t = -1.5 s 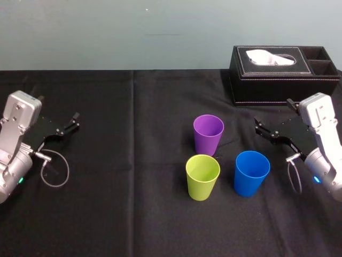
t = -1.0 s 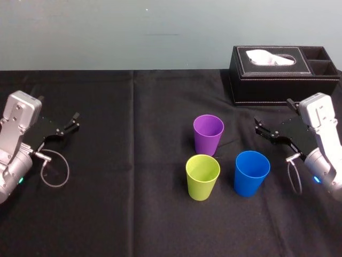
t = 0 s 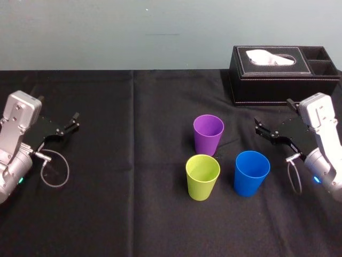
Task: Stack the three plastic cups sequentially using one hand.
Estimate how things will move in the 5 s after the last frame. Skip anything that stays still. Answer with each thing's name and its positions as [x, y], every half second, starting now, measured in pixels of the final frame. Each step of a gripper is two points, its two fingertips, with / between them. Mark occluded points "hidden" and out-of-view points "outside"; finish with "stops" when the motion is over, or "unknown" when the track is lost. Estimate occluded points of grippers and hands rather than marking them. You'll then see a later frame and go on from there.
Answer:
blue plastic cup: [251, 173] [251, 173] [251, 173] [251, 173] [251, 173] [251, 173] [251, 173] [251, 173] [251, 173] [252, 172] [257, 164]
robot's right gripper: [257, 117]/[287, 102] [269, 115]/[299, 101] [284, 127]/[314, 111] [284, 161]/[311, 141] [269, 188]/[292, 164] [256, 190]/[277, 167] [247, 186]/[267, 163] [238, 180]/[258, 158] [236, 178]/[255, 157] [238, 175]/[253, 159] [240, 172]/[254, 156]

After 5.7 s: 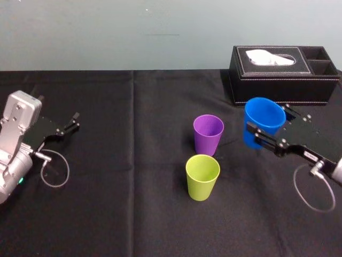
blue plastic cup: [263, 122] [238, 98] [228, 105] [217, 112] [211, 120] [208, 128] [207, 131] stops
robot's right gripper: [248, 125]/[266, 109] [224, 98]/[241, 84] [205, 103]/[221, 89] [202, 114]/[217, 99] [201, 117]/[216, 102] [199, 119]/[220, 99] [200, 118]/[221, 97] [224, 135]/[244, 111] [232, 185]/[249, 157] [218, 200]/[234, 171] [207, 195]/[223, 168]

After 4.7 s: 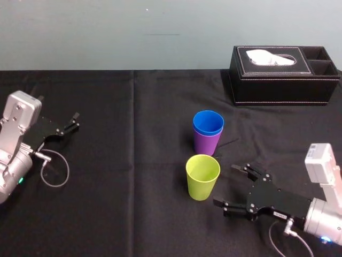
lime green plastic cup: [202, 177] [202, 177] [202, 176] [202, 175] [203, 172] [206, 164] [221, 139] [229, 111] [224, 103] [217, 105] [213, 106]
robot's right gripper: [213, 198]/[230, 170] [203, 193]/[219, 166] [191, 185]/[208, 159] [190, 183]/[206, 160] [192, 181]/[204, 162] [193, 178]/[205, 160] [211, 144]/[227, 125] [219, 113]/[238, 95] [211, 108]/[229, 92] [204, 110]/[220, 94] [202, 111]/[218, 95]

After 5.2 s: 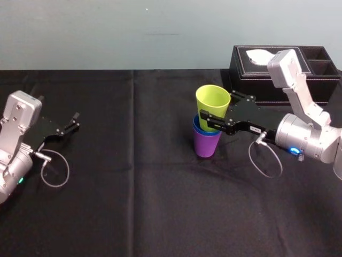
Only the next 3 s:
lime green plastic cup: [212, 107] [211, 108] [210, 114] [209, 121] [208, 128] stops
robot's right gripper: [201, 112]/[217, 96] [201, 112]/[216, 97] [199, 115]/[219, 95] [199, 115]/[220, 94] [226, 95]/[252, 76] [268, 99]/[299, 84] [278, 118]/[307, 106]

